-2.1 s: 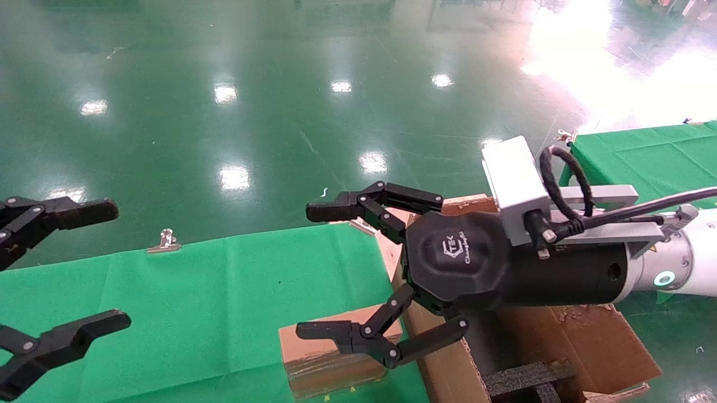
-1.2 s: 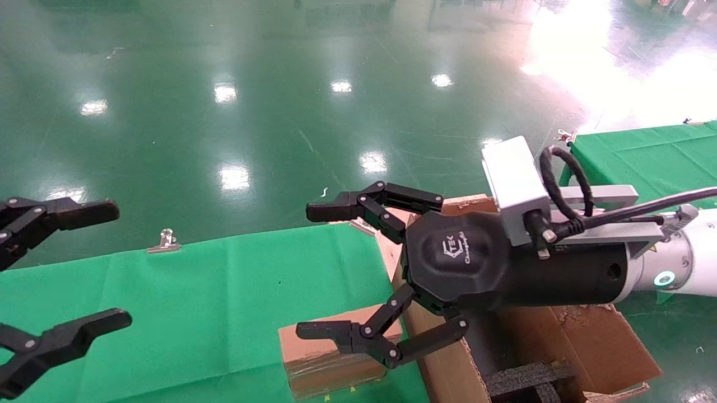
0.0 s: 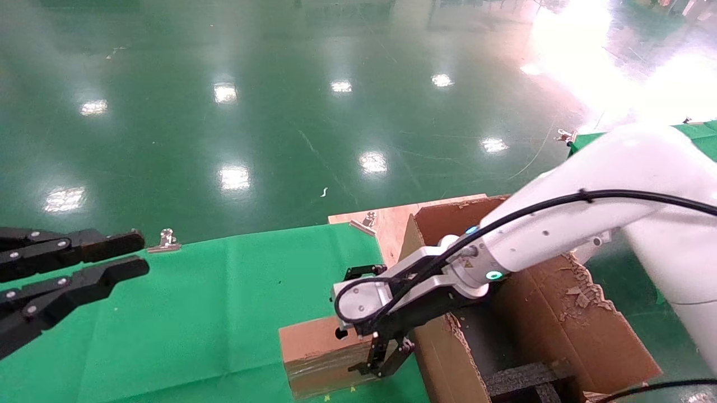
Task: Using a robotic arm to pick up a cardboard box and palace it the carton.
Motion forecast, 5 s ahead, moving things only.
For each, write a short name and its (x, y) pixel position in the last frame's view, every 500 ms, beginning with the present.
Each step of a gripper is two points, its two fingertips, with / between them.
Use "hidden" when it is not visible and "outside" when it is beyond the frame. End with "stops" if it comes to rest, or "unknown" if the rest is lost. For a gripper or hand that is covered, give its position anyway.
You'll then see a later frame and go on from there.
small cardboard box: (338, 351) (338, 351) (338, 351) (336, 339) (330, 308) (362, 204) (417, 178) (536, 217) (552, 235) (558, 255) (570, 265)
robot's left gripper: (85, 273)/(80, 243) (86, 264)/(83, 250) (84, 277)/(78, 240) (75, 300)/(63, 225) (65, 315)/(51, 218) stops
robot's right gripper: (348, 362)/(333, 306) (356, 361)/(337, 309) (353, 359)/(336, 312) (347, 352)/(336, 322) (342, 306)/(338, 293) (362, 196)/(359, 185) (431, 178)/(429, 167) (545, 213)/(545, 204) (566, 230)/(567, 221) (567, 243)/(572, 238) (576, 254)/(582, 250)

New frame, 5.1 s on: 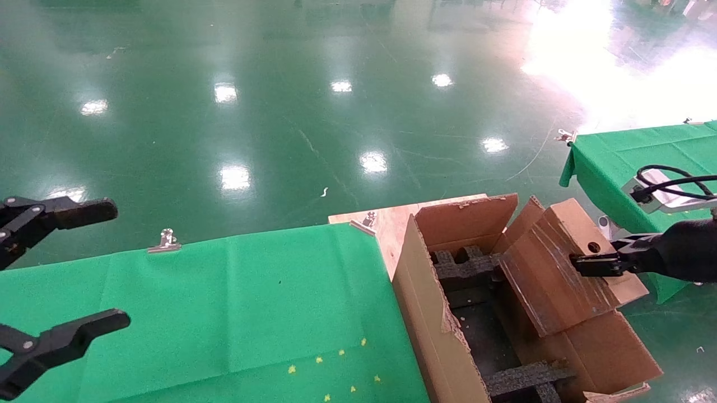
small cardboard box: (572, 268) (578, 284) (571, 295) (555, 300) (543, 306) (536, 311) (534, 312) (527, 319) (517, 327) stops
robot's right gripper: (575, 254)/(582, 251) (583, 270)/(590, 267) (578, 282)/(584, 280) (557, 285)/(563, 283) (540, 294)/(546, 292) (529, 304)/(534, 302) (527, 305)/(532, 303) (525, 300)/(538, 294) (518, 267)/(542, 256) (463, 212)/(491, 193) (443, 208)/(470, 186)

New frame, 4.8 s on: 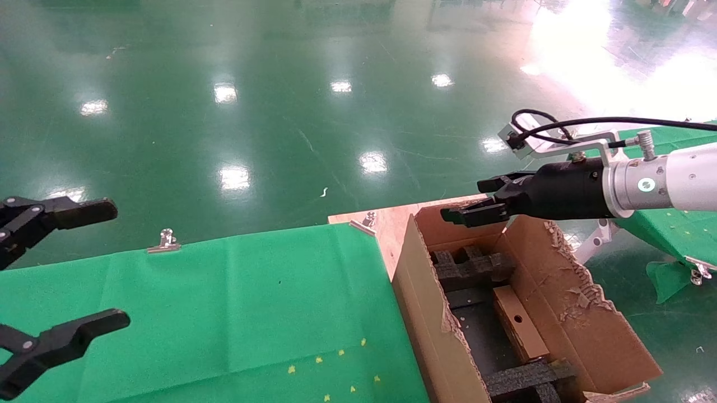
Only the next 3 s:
robot's right gripper: (449, 206)/(477, 184) (419, 216)/(444, 191) (369, 236)/(390, 201) (331, 259)/(346, 208) (313, 290)/(320, 214) (315, 314)/(318, 218) (314, 311)/(317, 217)

